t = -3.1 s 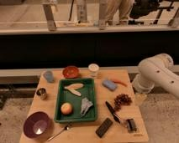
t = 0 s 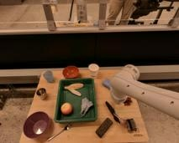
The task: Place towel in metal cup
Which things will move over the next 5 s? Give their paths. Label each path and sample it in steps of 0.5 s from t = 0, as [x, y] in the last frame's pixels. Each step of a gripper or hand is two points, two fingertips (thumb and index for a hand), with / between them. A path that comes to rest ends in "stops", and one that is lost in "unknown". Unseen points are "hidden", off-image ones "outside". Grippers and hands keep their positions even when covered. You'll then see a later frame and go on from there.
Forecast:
human hand: outside outside outside outside [100, 21]/[98, 23] [111, 5]/[109, 7] [101, 15]/[98, 17] [111, 5]/[109, 7] [85, 19]/[81, 20] [80, 23]/[76, 24] [82, 19]/[79, 21]
robot's right gripper: [118, 110]/[110, 91] [114, 111]/[106, 92] [109, 112]/[100, 93] [103, 111]/[93, 92] [100, 107]/[92, 91] [98, 103]/[91, 91] [94, 100]/[89, 92] [87, 94]/[87, 93] [88, 100]/[83, 92] [88, 108]/[78, 92] [89, 109]/[78, 94]

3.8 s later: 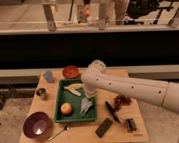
small grey-blue towel: [86, 106] [86, 106] [86, 107] [86, 107] [86, 108] [86, 108] [86, 109] [83, 108] [79, 106] [74, 105] [70, 103]
human hand: [89, 14]/[86, 16] [78, 25]/[74, 26] [82, 19]/[79, 21] outside outside outside outside outside outside outside outside
robot's right gripper: [89, 97]/[86, 92] [87, 104]/[78, 91] [88, 109]/[78, 94] [89, 110]/[79, 95] [91, 112]/[82, 96] [90, 110]/[84, 100] [88, 105]/[87, 104] [86, 103]/[86, 102] [84, 99]/[84, 99] [80, 97]/[80, 96] [76, 95]/[76, 94]

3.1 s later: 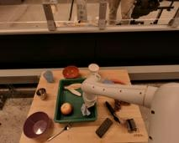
small grey-blue towel: [86, 109] [82, 107] [78, 106] [74, 105] [70, 103] [65, 102] [61, 100] [57, 99] [53, 97] [49, 96] [45, 95]
robot's right gripper: [88, 105]/[87, 104] [86, 101]/[85, 100] [83, 99]/[83, 98] [79, 96]/[78, 95] [76, 95]/[75, 94] [70, 92]/[70, 91] [64, 90]/[63, 89] [59, 88]/[58, 87] [56, 88]/[55, 87] [52, 88]/[51, 87] [48, 88]/[47, 87]

